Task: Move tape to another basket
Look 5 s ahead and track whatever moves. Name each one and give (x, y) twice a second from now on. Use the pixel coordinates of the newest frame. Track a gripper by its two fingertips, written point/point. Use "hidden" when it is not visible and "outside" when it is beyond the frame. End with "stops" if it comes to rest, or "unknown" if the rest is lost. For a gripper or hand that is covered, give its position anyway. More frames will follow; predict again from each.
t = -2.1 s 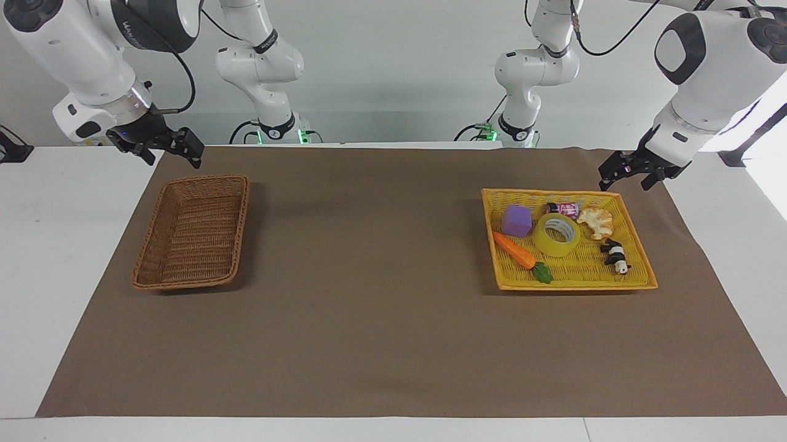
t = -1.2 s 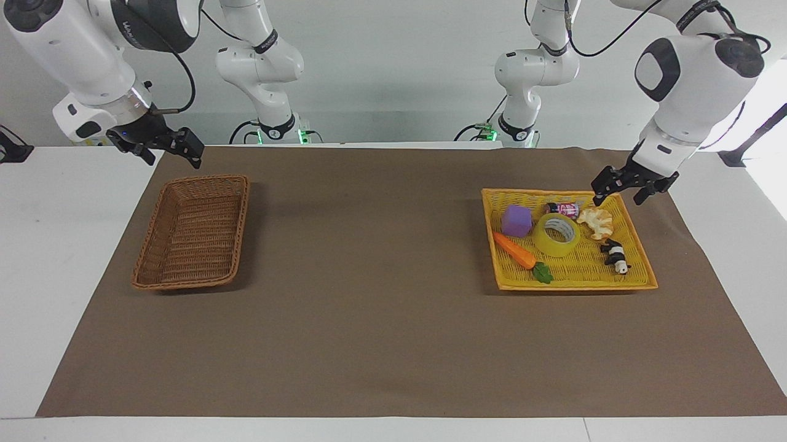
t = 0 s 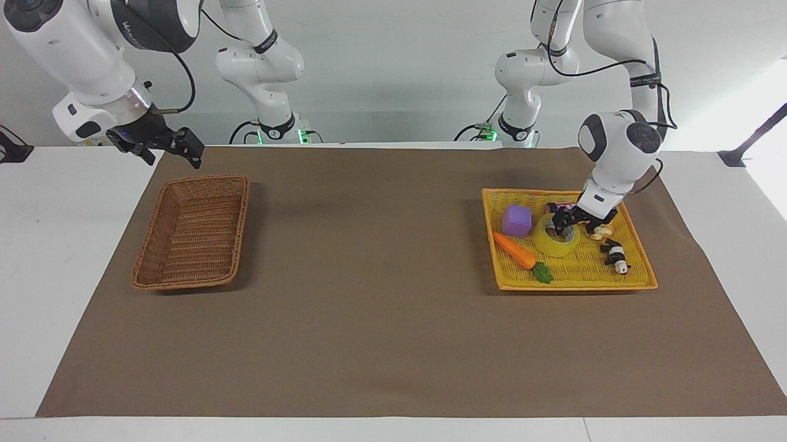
yellow tape roll: (556, 235) (556, 235) (541, 236) (516, 238) (452, 231) (421, 223) stops
robot's left gripper: (560, 234)/(589, 231) (557, 238)/(580, 237) (568, 240)/(575, 240) (547, 243)/(555, 243) (456, 239)/(463, 240) (426, 233)/(433, 234) stops
robot's right gripper: (154, 161)/(196, 165) (154, 161)/(196, 165) (154, 161)/(196, 165) (154, 161)/(196, 165) (154, 161)/(196, 165) (171, 162)/(215, 161) (247, 176)/(278, 158) (322, 210)/(340, 185) (359, 231)/(376, 208) (384, 229)/(402, 207) (394, 229)/(413, 207)

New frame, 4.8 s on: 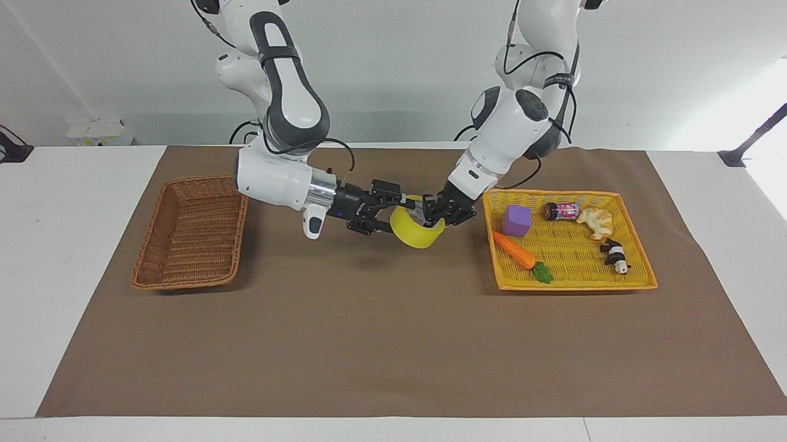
yellow tape roll: (418, 222) (418, 222) (417, 222) (413, 221) (371, 220) (271, 207) (215, 200) (208, 205) (207, 213) (201, 217) (200, 220)
robot's left gripper: (426, 232)/(434, 233) (427, 232)/(434, 233) (427, 232)/(434, 233) (424, 230)/(434, 231) (467, 202)/(499, 208) (595, 208)/(630, 208) (599, 179)/(637, 180) (602, 175)/(641, 175) stops
robot's right gripper: (394, 228)/(413, 207) (394, 229)/(412, 208) (398, 227)/(412, 212) (398, 225)/(408, 212) (371, 226)/(379, 214) (241, 214)/(245, 202) (194, 203)/(198, 192) (194, 209)/(198, 198) (193, 217)/(198, 206) (183, 221)/(193, 202) (162, 223)/(178, 201)

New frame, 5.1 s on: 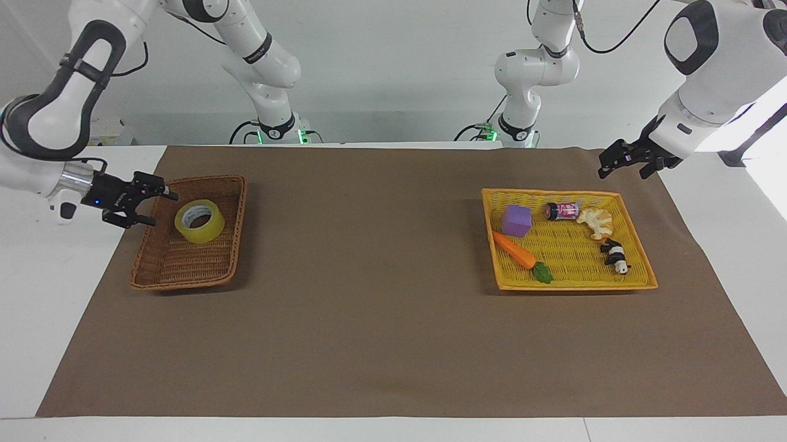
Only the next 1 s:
robot's right gripper: (155, 221)/(176, 198) (145, 189)/(182, 175) (126, 157)/(169, 157)

